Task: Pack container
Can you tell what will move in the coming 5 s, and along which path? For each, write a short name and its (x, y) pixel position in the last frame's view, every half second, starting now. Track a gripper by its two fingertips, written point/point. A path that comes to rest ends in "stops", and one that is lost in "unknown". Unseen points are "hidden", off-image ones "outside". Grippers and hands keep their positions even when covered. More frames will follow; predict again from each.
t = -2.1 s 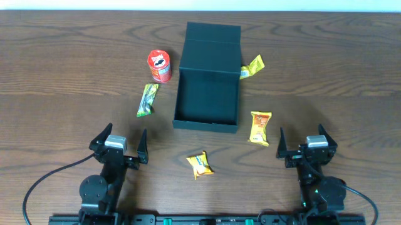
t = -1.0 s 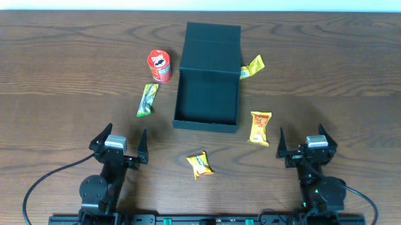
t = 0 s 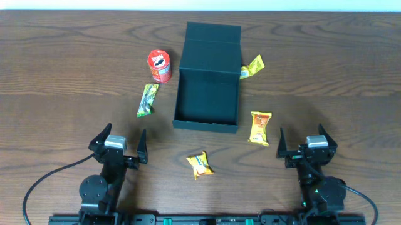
left gripper: (110, 123)/(145, 129) (95, 105)/(135, 110) (79, 87)/(125, 91) (92, 76)/(127, 87) (148, 77)/(148, 105) (149, 83)/(147, 109) (145, 86)/(146, 108) (154, 83)/(152, 104) (161, 84)/(158, 105) (165, 68)/(162, 88) (168, 54)/(165, 75)
right gripper: (281, 128)/(320, 124) (299, 115)/(342, 114) (317, 103)/(363, 104) (312, 101)/(346, 96) (274, 112)/(271, 89) (263, 120)/(250, 99) (265, 124)/(255, 105) (274, 124)/(281, 100) (278, 126)/(284, 101) (277, 123)/(283, 99) (276, 120)/(281, 97)

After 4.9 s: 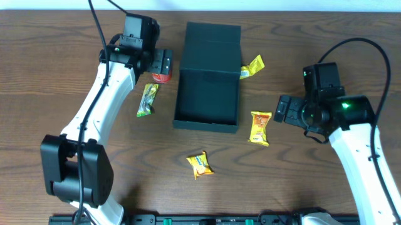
red Pringles can: (160, 66) (160, 66) (160, 67) (161, 67) (162, 66) (163, 65) (184, 78) (202, 84) (210, 87) (215, 89) (220, 90)
left gripper: (168, 54)/(165, 75) (171, 55)/(164, 74) (173, 57)/(166, 74) (171, 57)/(166, 73) (169, 55)/(165, 72) (168, 53)/(164, 71) (187, 66)/(174, 79) (203, 74)/(189, 85) (208, 77)/(197, 89) (209, 78)/(202, 92) (211, 78)/(206, 95)

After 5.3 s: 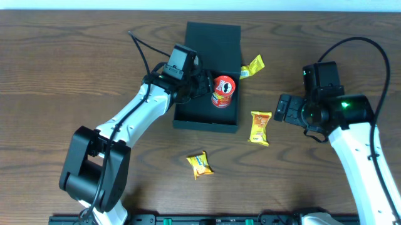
left gripper: (212, 79)/(209, 96) (199, 78)/(196, 99) (207, 89)/(199, 108) (217, 89)/(208, 107) (221, 91)/(212, 108) (222, 89)/(213, 107) (224, 85)/(216, 103) (225, 82)/(218, 100) (225, 81)/(219, 100) (223, 81)/(216, 100) (219, 83)/(210, 101)

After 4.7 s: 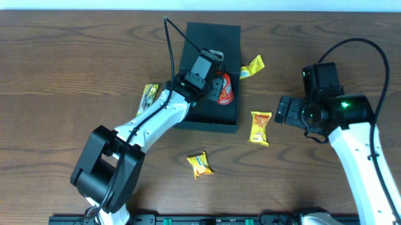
red Pringles can: (222, 88) (214, 93) (206, 98) (209, 100) (212, 101) (214, 102) stops
left gripper: (222, 81)/(215, 100) (216, 85)/(207, 102) (210, 89)/(200, 105) (209, 91)/(198, 107) (210, 95)/(199, 112) (212, 101)/(201, 117) (215, 106)/(204, 122) (221, 108)/(210, 123) (224, 108)/(214, 124) (233, 111)/(223, 127) (237, 113)/(226, 128)

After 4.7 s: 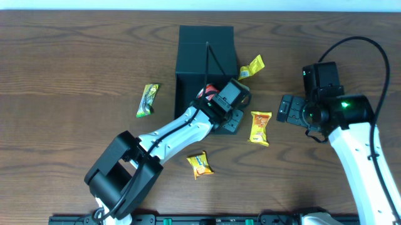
red Pringles can: (214, 101) (215, 99) (216, 98) (216, 95) (217, 91) stops
left gripper: (239, 113)/(229, 129) (235, 112)/(224, 127) (232, 111)/(219, 126) (231, 109)/(218, 122) (233, 106)/(219, 118) (231, 101)/(218, 114) (214, 91)/(203, 108) (182, 98)/(172, 120) (170, 102)/(160, 127) stops
right gripper: (278, 120)/(284, 97) (278, 120)/(284, 97) (278, 120)/(283, 97) (278, 120)/(283, 96) (278, 119)/(284, 95) (276, 119)/(282, 94) (265, 124)/(268, 99) (260, 139)/(261, 115) (257, 148)/(260, 126) (252, 145)/(258, 128) (249, 141)/(259, 127)

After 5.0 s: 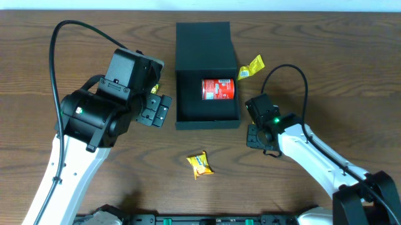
long yellow-orange snack packet: (259, 128) (259, 128) (259, 128) (259, 128) (259, 128) (259, 128) (261, 128) (262, 129) (261, 113) (257, 99) (250, 92)
right gripper: (249, 141)/(258, 127) (250, 139)/(265, 129) (247, 137)/(266, 130) (244, 135)/(264, 131) (249, 128)/(270, 131) (249, 128)/(269, 131) (253, 128)/(267, 131) (253, 129)/(267, 132) (252, 113)/(266, 116) (248, 102)/(262, 104) (239, 98)/(253, 100)

